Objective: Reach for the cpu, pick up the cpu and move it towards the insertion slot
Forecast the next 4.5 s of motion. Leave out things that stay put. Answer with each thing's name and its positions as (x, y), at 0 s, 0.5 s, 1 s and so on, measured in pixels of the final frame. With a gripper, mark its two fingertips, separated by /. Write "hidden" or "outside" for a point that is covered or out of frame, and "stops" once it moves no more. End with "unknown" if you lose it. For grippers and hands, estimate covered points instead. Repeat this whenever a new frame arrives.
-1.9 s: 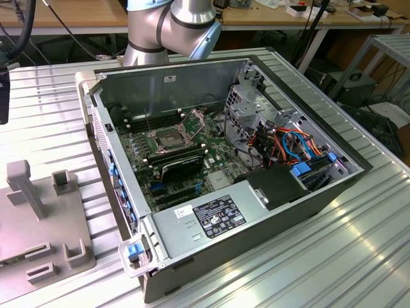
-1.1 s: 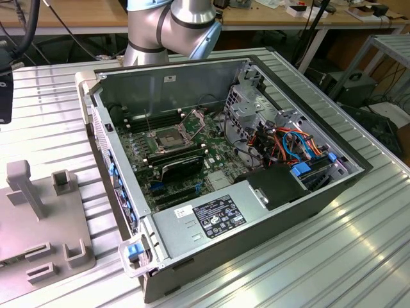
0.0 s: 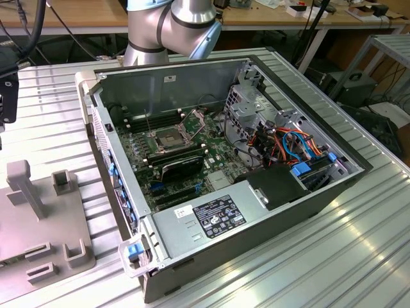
gripper: outside outside outside (2, 145)/outside (5, 144)/outside (7, 144)/outside (16, 142)/outside (24, 141)/outside (28, 140)/outside (30, 140)/outside

